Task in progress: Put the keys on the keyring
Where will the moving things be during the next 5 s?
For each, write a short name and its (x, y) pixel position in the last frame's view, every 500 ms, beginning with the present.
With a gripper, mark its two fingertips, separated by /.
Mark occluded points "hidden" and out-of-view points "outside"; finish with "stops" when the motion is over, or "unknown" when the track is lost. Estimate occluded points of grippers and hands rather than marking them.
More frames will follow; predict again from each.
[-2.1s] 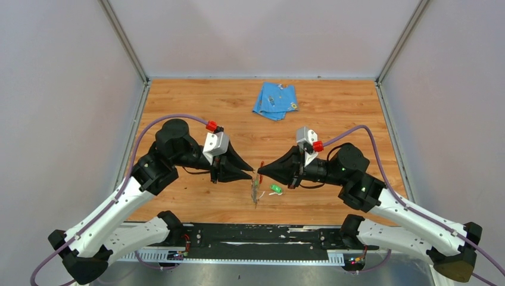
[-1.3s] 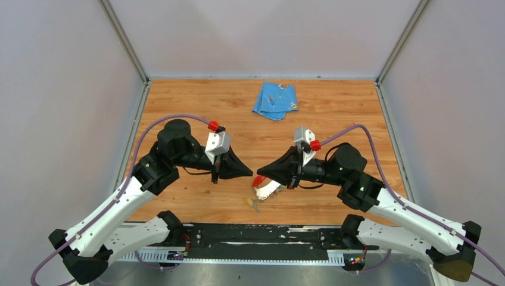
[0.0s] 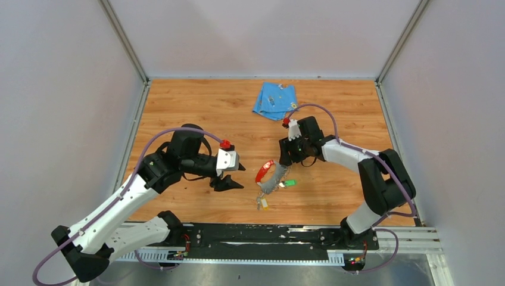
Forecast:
metal keyring holder with red handle: (271, 177) (268, 176) (252, 156) (252, 189) (249, 182) (243, 179) (245, 193) (246, 191) (243, 188) (236, 202) (239, 198)
key with yellow tag: (263, 204) (263, 204) hidden (249, 231) (262, 199) hidden (238, 216) (250, 214) (249, 199) (227, 228) (236, 231)
robot's left gripper: (245, 170)/(244, 187) (243, 158)/(244, 180) (236, 156)/(239, 181) (239, 153)/(242, 179) (239, 170)/(238, 182) (242, 169)/(241, 177) (242, 172)/(242, 176) (242, 174)/(242, 174) (240, 183)/(240, 183) (235, 191)/(235, 191) (239, 184)/(239, 184)
robot's right gripper: (280, 162)/(289, 158) (284, 164)/(284, 164) (260, 146)/(260, 146) (245, 164)/(245, 164) (246, 165)/(246, 165) (242, 170)/(242, 170) (242, 172)/(242, 172) (241, 174)/(241, 174) (257, 187)/(254, 167) (266, 189)/(263, 170) (265, 185)/(263, 166)

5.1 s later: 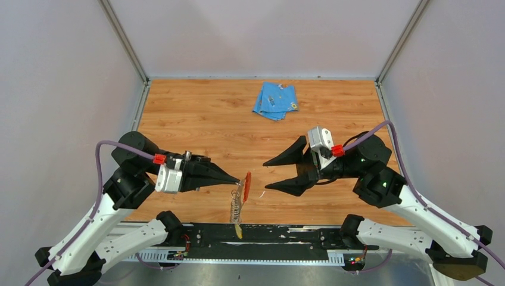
metal keyring holder with red handle: (240, 197) (248, 174) (248, 157) (247, 148) (248, 146) (248, 144) (246, 147) (242, 154) (246, 155) (247, 155) (241, 159)
robot's left gripper: (240, 181)/(240, 181) (246, 160)/(246, 160) (243, 138)/(243, 138) (242, 136)/(242, 136) (241, 136)/(241, 136) (240, 138)/(240, 138) (242, 142)/(242, 142) (242, 147)/(242, 147) (238, 148)/(238, 148) (241, 155)/(241, 155) (243, 155)/(243, 155)
robot's right gripper: (265, 185)/(263, 165) (260, 178)/(264, 148) (241, 174)/(253, 148) (241, 153)/(247, 144) (247, 148)/(247, 148) (250, 148)/(250, 148) (252, 152)/(252, 152) (253, 155)/(254, 154) (243, 161)/(252, 149) (254, 150)/(262, 140) (247, 164)/(250, 154)

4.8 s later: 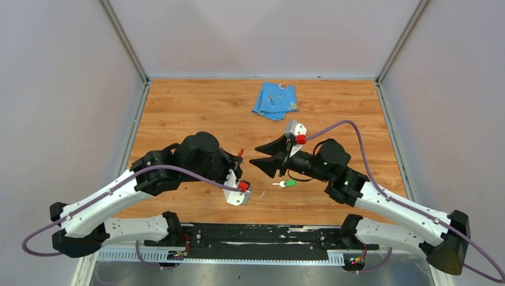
metal keyring holder with red handle: (239, 158) (244, 159) (242, 159) (246, 169) (254, 175) (268, 173) (275, 171) stops
robot's left gripper: (242, 159)/(242, 159) (245, 154)/(245, 154) (244, 158)/(244, 158) (243, 155)/(243, 155) (248, 157)/(248, 157) (240, 150)/(237, 171) (222, 139)/(228, 162) (209, 137)/(219, 158) (206, 135)/(217, 157) stops
robot's right gripper: (250, 159)/(254, 148) (246, 164)/(249, 153) (245, 159)/(248, 151) (243, 155)/(243, 155) (251, 147)/(251, 147) (281, 152)/(298, 146) (286, 161)/(300, 160) (289, 166)/(299, 165) (293, 167)/(293, 167) (276, 147)/(278, 147) (286, 168)/(299, 167)

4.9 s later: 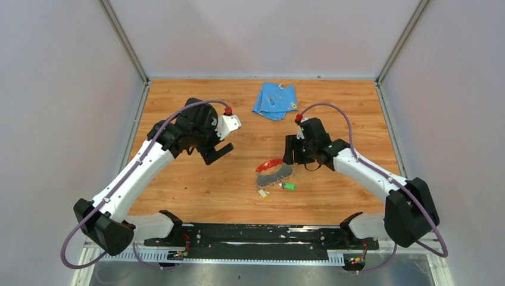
metal keyring holder with red handle: (273, 172) (273, 172) (256, 177) stops
key with yellow tag: (263, 194) (263, 194) (242, 194) (237, 194) stops
robot's right gripper: (284, 160)/(296, 159) (289, 175)/(297, 174) (289, 170)/(289, 170) (272, 165)/(279, 162) (268, 178)/(275, 174) (266, 177)/(271, 175) (266, 179)/(275, 176) (264, 180)/(273, 176) (264, 182)/(272, 178) (267, 171)/(274, 168) (266, 175)/(275, 170)

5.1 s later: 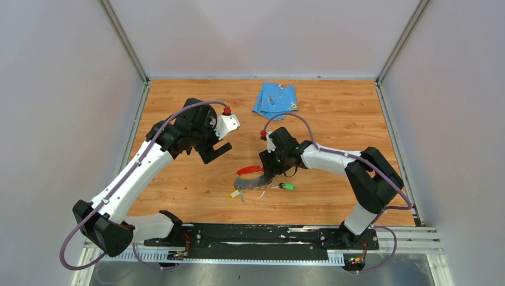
metal keyring holder with red handle: (253, 178) (253, 174) (253, 170) (253, 167) (246, 174) (239, 181) (236, 184) (234, 185) (232, 182) (234, 188) (235, 187)
key with yellow tag: (237, 194) hidden hidden hidden hidden hidden hidden (225, 207) hidden (236, 212) (238, 203)
robot's left gripper: (204, 131)/(216, 153) (203, 132)/(215, 154) (202, 132)/(214, 155) (214, 139)/(223, 165) (228, 161)/(230, 180) (231, 164)/(231, 174) (234, 164)/(233, 171) stops
robot's right gripper: (265, 176)/(275, 171) (268, 175)/(270, 173) (268, 168)/(268, 168) (247, 155)/(247, 155) (238, 165)/(238, 165) (236, 166)/(236, 166) (232, 165)/(232, 165) (231, 165)/(231, 165) (231, 167)/(231, 164) (233, 167)/(233, 163) (237, 168)/(237, 159)

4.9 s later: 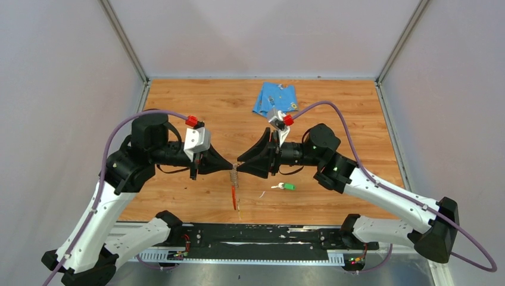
metal keyring holder with red handle: (234, 186) (237, 194) (239, 200) stops
key with yellow tag: (238, 205) (232, 190) (227, 176) (226, 175) (227, 176) (228, 176) (231, 176) (233, 175) (233, 175) (232, 175) (243, 197)
robot's left gripper: (233, 167)/(233, 167) (231, 170)/(231, 170) (229, 172)/(228, 180) (227, 169)/(226, 186) (230, 167)/(229, 185) (231, 164)/(230, 182) (229, 164)/(228, 182) (227, 165)/(227, 186) (226, 163)/(226, 187) (224, 160)/(225, 184) (222, 170)/(222, 194)
robot's right gripper: (236, 168)/(237, 159) (253, 173)/(252, 156) (257, 201)/(260, 186) (255, 216)/(256, 202) (247, 219)/(247, 206) (243, 211)/(243, 210) (243, 202)/(243, 202) (249, 209)/(248, 201) (252, 212)/(251, 207) (251, 208)/(251, 208) (240, 190)/(240, 190)

